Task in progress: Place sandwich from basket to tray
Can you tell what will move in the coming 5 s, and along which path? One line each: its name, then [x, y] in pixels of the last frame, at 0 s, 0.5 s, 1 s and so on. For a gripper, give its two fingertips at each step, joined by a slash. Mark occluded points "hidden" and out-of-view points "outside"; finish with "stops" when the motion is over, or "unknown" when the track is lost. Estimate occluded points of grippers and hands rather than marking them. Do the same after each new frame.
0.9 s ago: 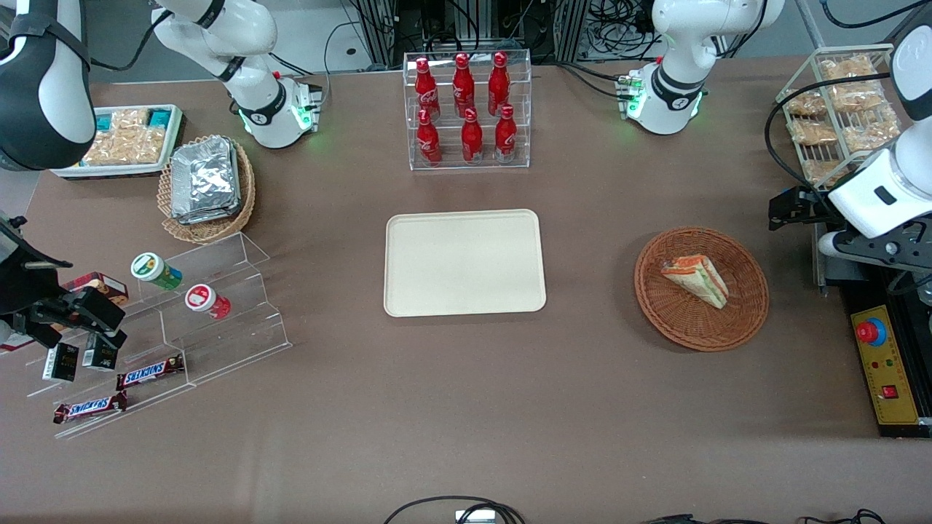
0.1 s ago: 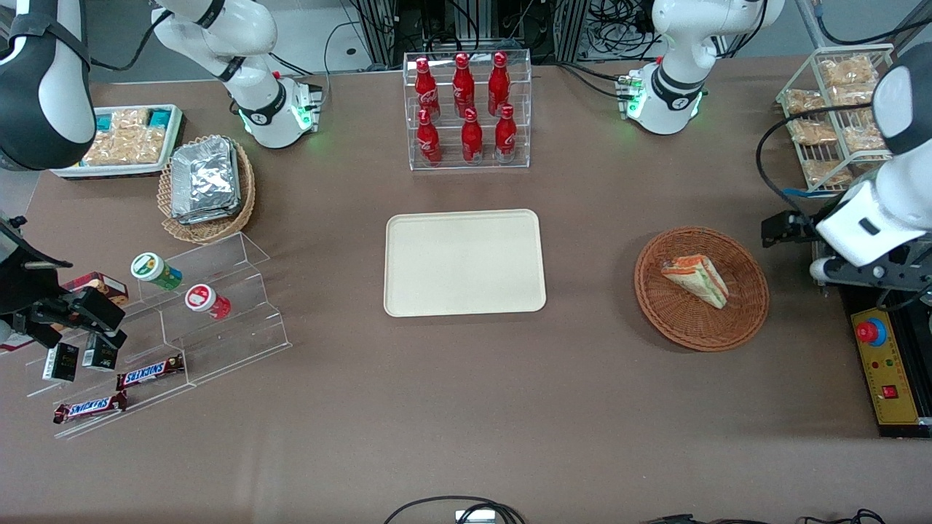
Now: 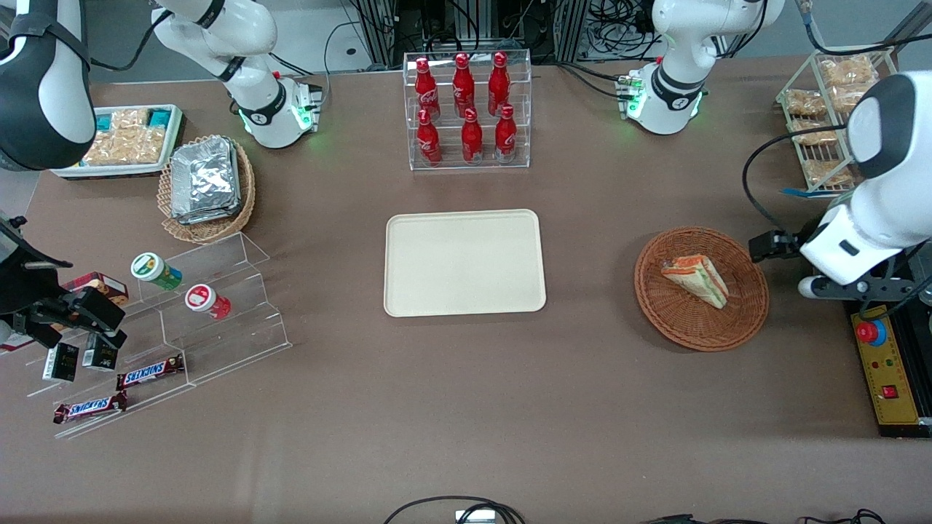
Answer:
wrapped triangular sandwich: [698, 278] [698, 278] [698, 278] [698, 278] [698, 278] [704, 275] [712, 271] [712, 268] [669, 271] [624, 265] [576, 248]
gripper: [755, 258]/[810, 259] [727, 274]/[774, 266] [706, 281]/[745, 264] [701, 282]/[735, 261] [692, 284]/[721, 261] [682, 286]/[708, 264] [689, 282]/[699, 273] [712, 260]/[721, 256] [662, 256]/[672, 255] [614, 241]/[624, 242] [563, 217]/[573, 218]

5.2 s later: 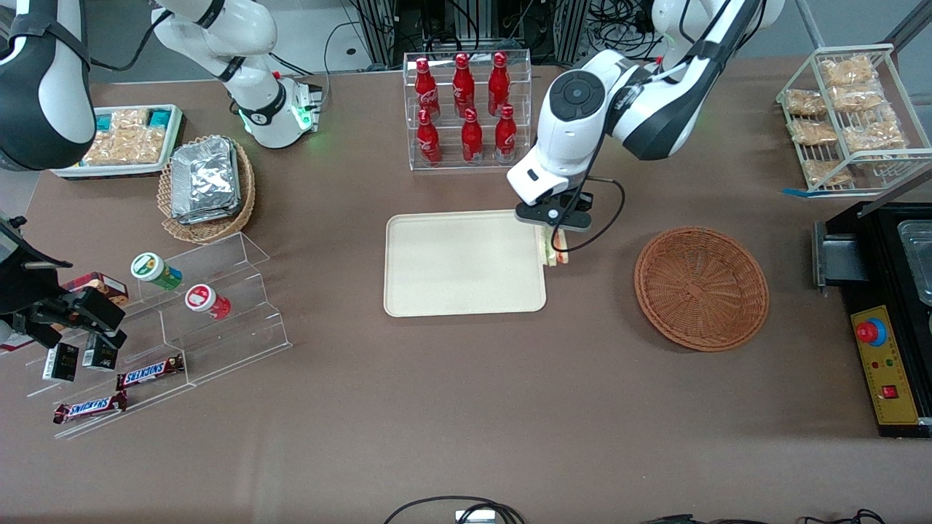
wrapped triangular sandwich: [553, 240] [537, 245] [527, 246] [519, 246] [511, 246] stops
gripper: [545, 217]/[554, 219] [530, 228]/[539, 230] [511, 227]/[520, 229] [508, 235]/[516, 236] [506, 232]/[513, 234] [496, 237]/[528, 240] [496, 261]/[537, 258] [575, 308]/[617, 292] [656, 329]/[699, 307] [689, 317]/[736, 296] [737, 290]/[789, 274]

